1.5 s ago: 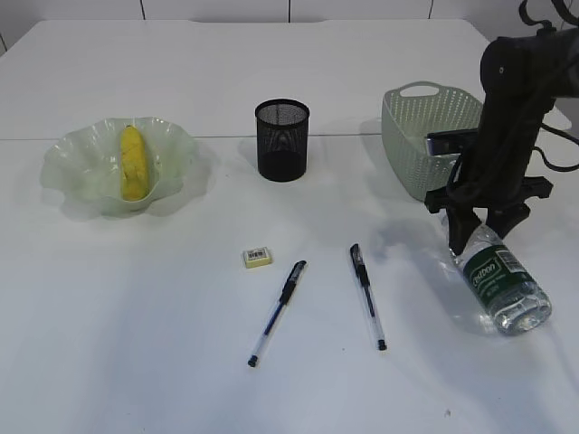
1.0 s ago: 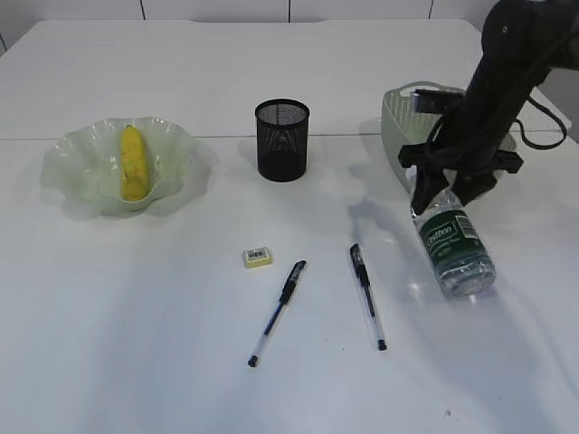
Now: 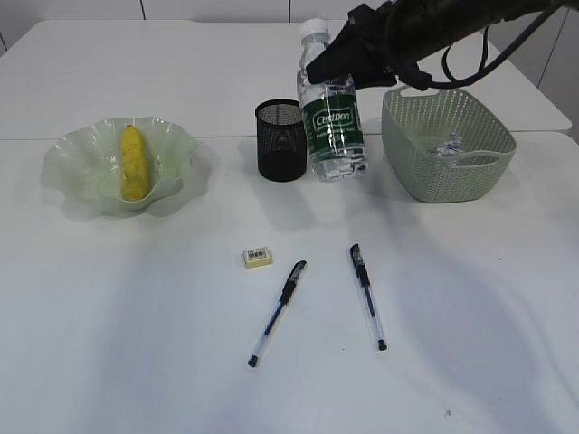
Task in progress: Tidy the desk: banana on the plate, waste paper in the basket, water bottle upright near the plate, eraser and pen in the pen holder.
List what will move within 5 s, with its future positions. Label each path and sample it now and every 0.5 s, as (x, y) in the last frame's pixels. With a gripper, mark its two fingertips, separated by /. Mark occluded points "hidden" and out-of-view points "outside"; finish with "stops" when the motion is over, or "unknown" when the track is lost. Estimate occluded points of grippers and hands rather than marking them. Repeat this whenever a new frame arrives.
clear water bottle with green label: (330, 108) (321, 82) (311, 55) (302, 28) (297, 14) stops
robot's left gripper: outside outside outside outside outside outside outside outside outside outside/(9, 57) (19, 91)/(52, 87)
robot's right gripper: (317, 77)/(332, 86) (306, 2)/(319, 12) outside outside outside outside stops

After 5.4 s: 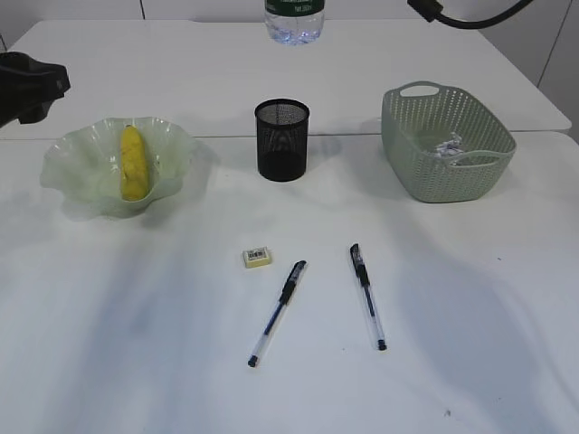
clear water bottle with green label: (294, 14) (294, 14) (294, 14) (294, 14) (294, 14) (294, 14) (294, 14) (288, 15) (273, 16) (253, 17) (206, 22)
robot's left gripper: (40, 80)/(73, 75) (42, 87)/(75, 82) (53, 97)/(83, 96) (116, 60)/(136, 65) (113, 91)/(124, 97) (115, 95)/(125, 102) (126, 75)/(133, 88) (116, 29)/(124, 38) (116, 28)/(123, 37) (115, 25)/(123, 35) outside

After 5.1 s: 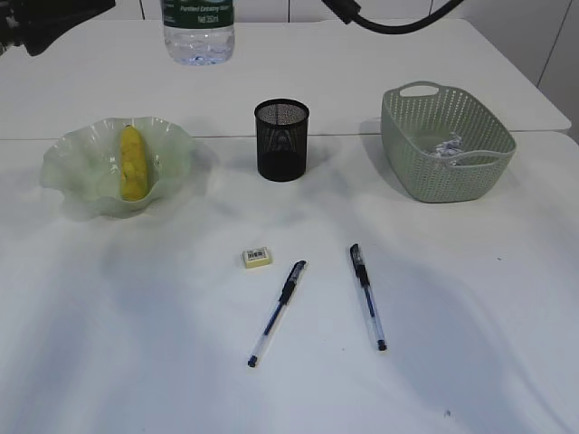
clear water bottle with green label: (198, 23) (175, 29) (153, 33) (132, 36) stops

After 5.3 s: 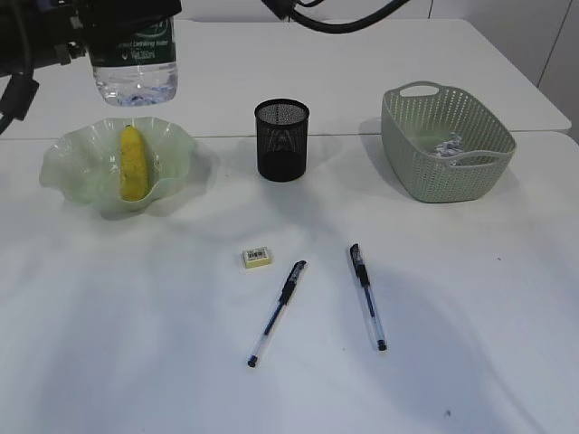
robot's left gripper: outside outside outside outside outside outside outside outside outside outside (156, 13)/(173, 11)

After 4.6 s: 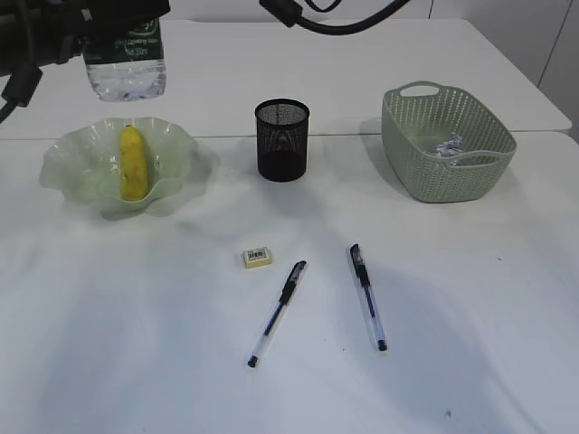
clear water bottle with green label: (123, 40) (122, 44) (119, 47) (96, 54) (78, 55) (69, 54) (57, 56) (36, 57) hidden hidden hidden
robot's left gripper: (156, 1)/outside (156, 13)/(173, 11) (153, 18)/(171, 17) (135, 41)/(157, 40) (96, 42)/(120, 42) (98, 36)/(122, 39) (93, 37)/(119, 46) (75, 44)/(103, 57) outside/(16, 71) outside outside
robot's right gripper: outside outside outside (295, 33)/(324, 23) (322, 37)/(340, 28) (318, 73)/(332, 68) (357, 60)/(372, 58) (372, 87)/(388, 88) (373, 106)/(389, 107) (373, 105)/(389, 106) (371, 100)/(387, 101)

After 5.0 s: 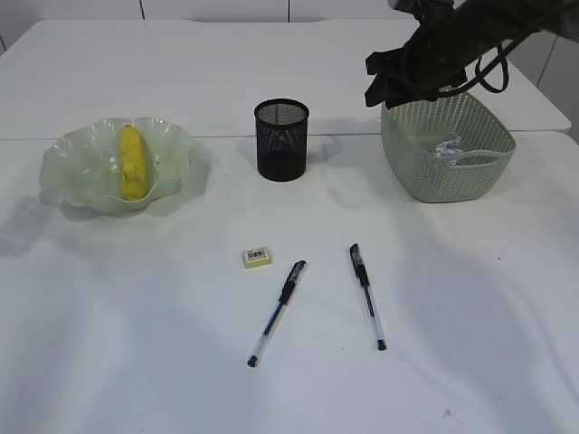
clear water bottle with green label: hidden hidden hidden hidden hidden hidden hidden hidden (2, 150) (0, 160) (0, 165)
robot's left gripper: outside outside outside outside outside outside outside/(12, 117) outside/(20, 144) (8, 145)/(29, 156) outside/(16, 176) outside/(15, 181)
robot's right gripper: (371, 100)/(387, 101) (371, 99)/(387, 101) (371, 99)/(387, 100) (372, 97)/(388, 98) (372, 96)/(388, 97) (374, 85)/(390, 84) (377, 70)/(393, 69) (378, 66)/(394, 64) (383, 49)/(399, 46) (386, 39)/(403, 36) (387, 36)/(404, 32)

